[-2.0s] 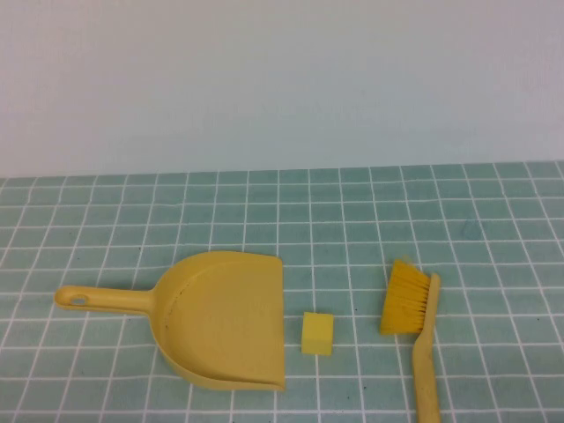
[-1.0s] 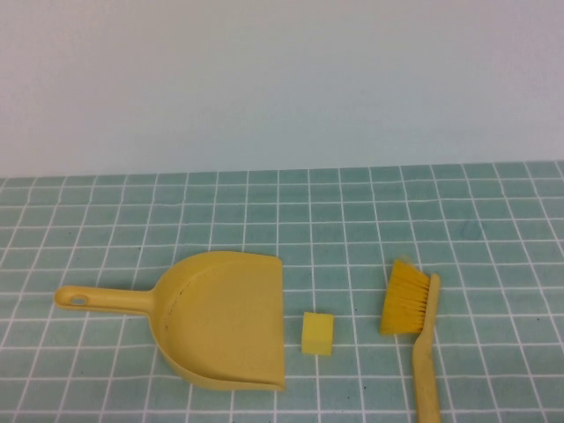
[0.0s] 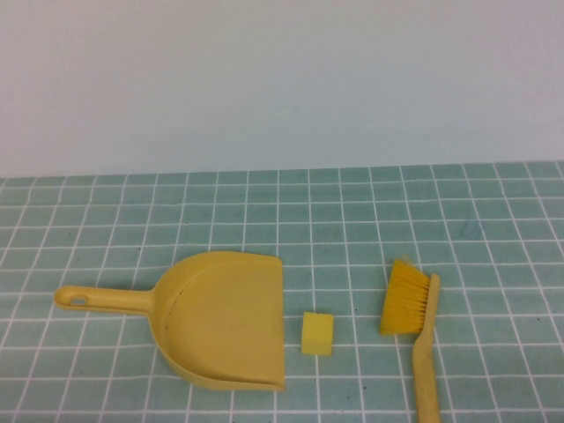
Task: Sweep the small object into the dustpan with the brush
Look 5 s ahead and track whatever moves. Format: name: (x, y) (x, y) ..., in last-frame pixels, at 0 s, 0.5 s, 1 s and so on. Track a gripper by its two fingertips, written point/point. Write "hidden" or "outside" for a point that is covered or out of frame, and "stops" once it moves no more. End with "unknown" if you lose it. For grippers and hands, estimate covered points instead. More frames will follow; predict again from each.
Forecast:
robot's right gripper: outside outside outside outside outside outside outside outside outside outside (531, 372)/(532, 372)

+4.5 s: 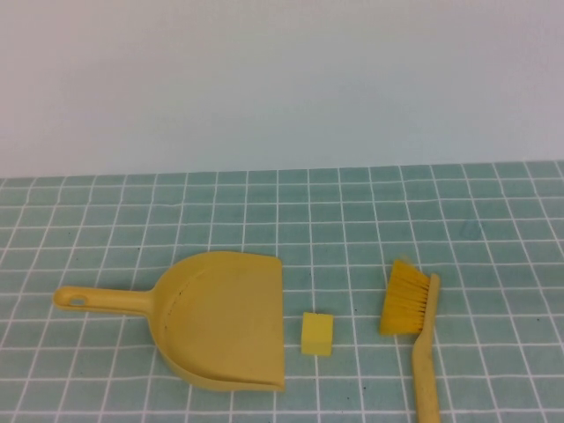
yellow hand brush: (416, 333) (416, 333) (416, 333) (416, 333) (402, 338) (394, 331) (408, 280) (210, 282) (79, 308) (72, 296) (53, 296)
robot's left gripper: outside outside outside outside outside outside (71, 351)/(88, 343) (110, 351)/(127, 337) (103, 346)/(121, 331) (89, 335)/(107, 318) (83, 330)/(102, 310)
robot's right gripper: outside (531, 372)/(532, 372) (442, 365)/(477, 347) (398, 386)/(441, 369) (396, 405)/(438, 392) (412, 397)/(428, 392) (422, 340)/(440, 334) (245, 375)/(263, 361) (138, 399)/(160, 380) (154, 364)/(175, 346) (112, 394)/(134, 374)

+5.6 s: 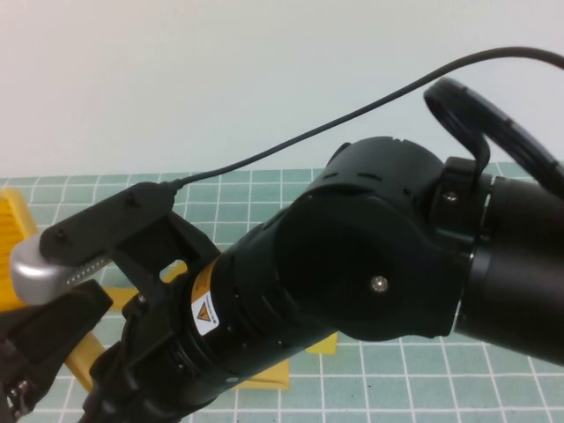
yellow hand brush: (37, 307) (48, 304) (57, 315) (65, 319) (104, 301) (172, 248) (239, 196) (328, 214) (382, 248) (407, 261) (421, 255)
robot's left gripper: (113, 321)/(118, 314) (128, 334)/(128, 334) (118, 327)/(118, 327) (139, 344)/(139, 344) (153, 334)/(153, 334) (151, 331)/(150, 329) (124, 330)/(138, 318) (78, 274)/(78, 274) (77, 218)/(126, 227) (117, 237)/(144, 273) (114, 267)/(123, 313)
robot's right gripper: (96, 411)/(118, 390) outside/(126, 396) (140, 388)/(197, 342) outside/(222, 395) outside outside (184, 353)/(189, 349) (356, 332)/(364, 327) (426, 339)/(437, 332) (458, 355)/(469, 347) (463, 353)/(475, 345)

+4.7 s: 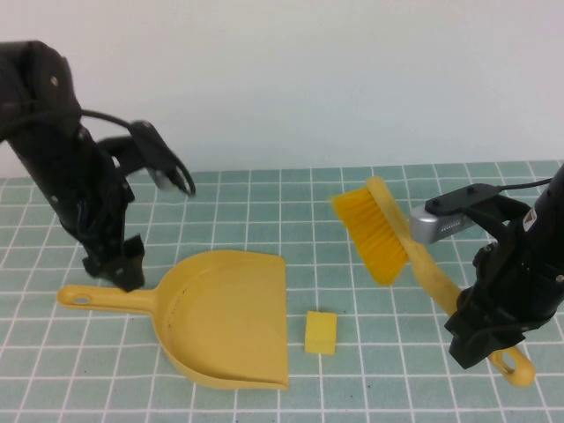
yellow dustpan: (206, 317) (206, 317) (211, 314) (228, 318) (249, 333) (263, 331) (272, 327) (276, 325) stops
yellow cube: (318, 333) (318, 333) (320, 333) (328, 337) (340, 341) (345, 337) (311, 335) (283, 328) stops
yellow hand brush: (414, 264) (426, 249) (439, 235) (462, 251) (466, 303) (420, 350) (366, 347) (344, 320) (374, 293) (397, 292) (406, 314)
robot's left gripper: (128, 247)/(143, 290) (119, 269)/(130, 315) (129, 301)/(132, 323) (146, 316)/(146, 317) (175, 325)/(175, 325) (191, 327)/(191, 327) (199, 324)/(199, 324) (198, 314)/(197, 330) (165, 287)/(169, 325) (145, 239)/(145, 239) (174, 149)/(174, 149)
robot's right gripper: (461, 356)/(472, 349) (470, 346)/(482, 338) (478, 334)/(490, 326) (500, 316)/(514, 310) outside/(535, 421) outside outside (347, 407)/(362, 403) (380, 379)/(394, 375) (419, 371)/(433, 368) (409, 388)/(428, 384)

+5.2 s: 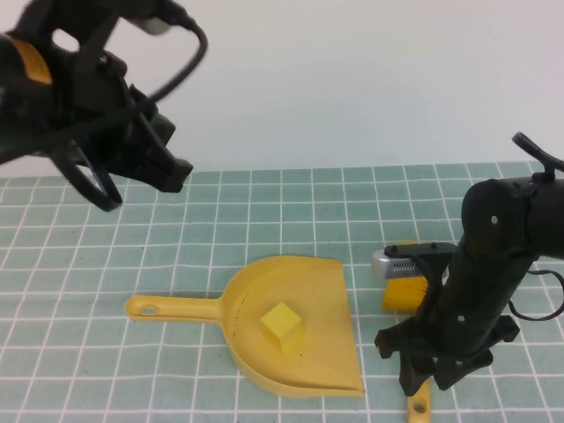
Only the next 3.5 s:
robot's left gripper: (178, 126)/(178, 126) (175, 118)/(175, 118) (39, 107)/(39, 107) outside outside outside outside outside
robot's right gripper: (406, 388)/(436, 383) (462, 370)/(493, 362) (543, 287)/(544, 287) (549, 289)/(549, 289) outside outside outside outside

